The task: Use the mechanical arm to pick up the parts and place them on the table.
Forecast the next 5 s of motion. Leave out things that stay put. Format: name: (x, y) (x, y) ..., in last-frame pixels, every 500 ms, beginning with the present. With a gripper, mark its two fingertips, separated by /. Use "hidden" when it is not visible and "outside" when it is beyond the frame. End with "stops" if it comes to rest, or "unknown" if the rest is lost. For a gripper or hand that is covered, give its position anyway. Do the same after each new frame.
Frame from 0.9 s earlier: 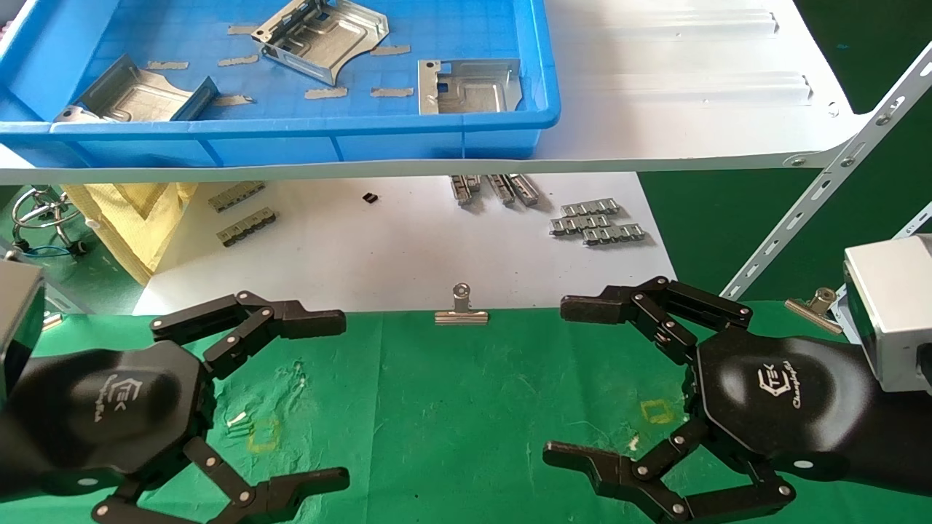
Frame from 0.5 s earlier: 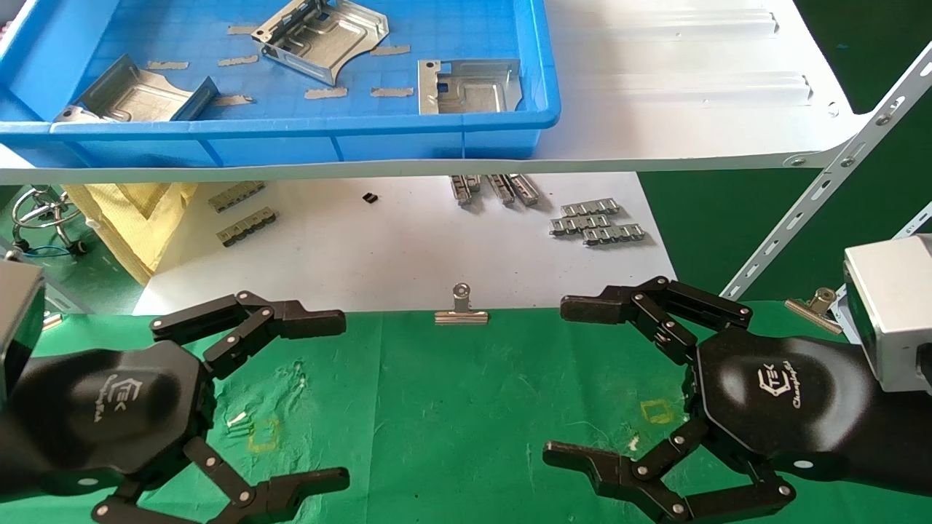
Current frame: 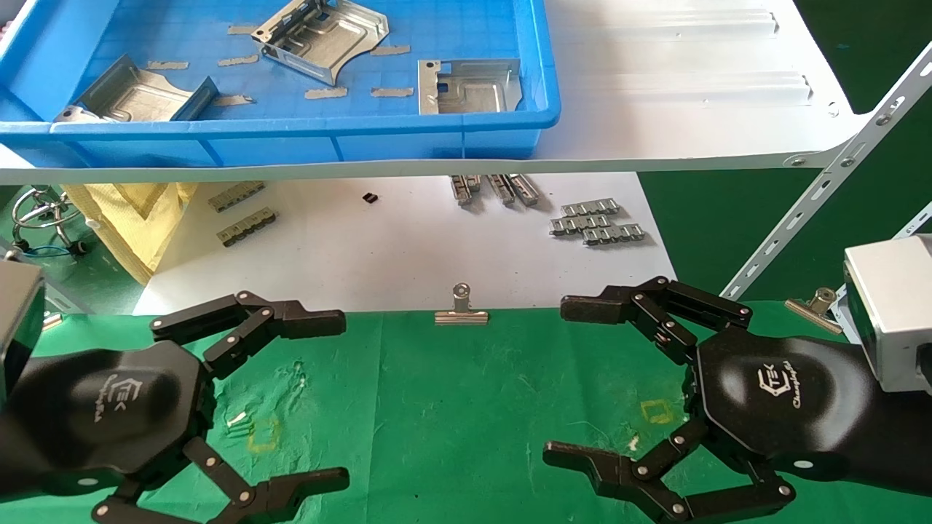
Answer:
silver metal bracket: (323, 36) (323, 36) (323, 36) (323, 36) (323, 36) (323, 36) (323, 36) (344, 24) (377, 28) (309, 292) (263, 419)
left gripper: (344, 322)/(347, 477) (344, 322)/(347, 477) (344, 322)/(347, 477) (323, 131)/(353, 240) (339, 0)/(365, 30) (324, 4)/(332, 19) (315, 19)/(319, 29) (324, 11)/(328, 15) (347, 0)/(351, 3) (308, 228)/(309, 241) (278, 361)/(277, 380)
right gripper: (562, 307)/(545, 453) (555, 311)/(539, 444) (537, 330)/(526, 413) (531, 351)/(527, 385) (529, 361)/(527, 374) (529, 361)/(527, 374) (529, 361)/(527, 374) (529, 361)/(527, 374) (529, 361)/(527, 374) (529, 361)/(527, 374) (532, 346)/(525, 392)

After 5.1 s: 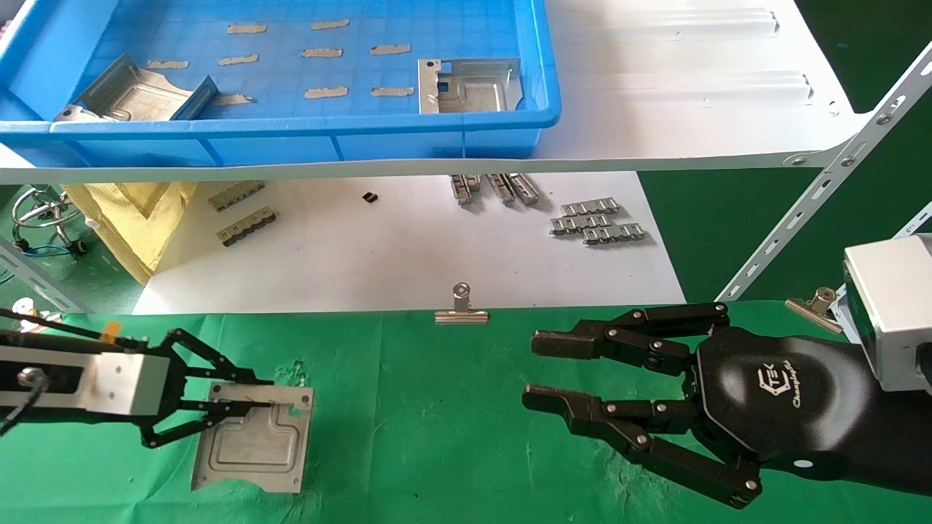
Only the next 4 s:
left gripper: (272, 383)/(271, 403) (274, 370)/(271, 397) (272, 295)/(282, 350) (276, 294)/(290, 375) (297, 287)/(312, 381) (315, 289)/(329, 397) (333, 303)/(342, 434) (349, 333)/(349, 501) (347, 326)/(348, 486)
right gripper: (533, 342)/(524, 396) (549, 317)/(533, 432) (560, 308)/(542, 449) stops

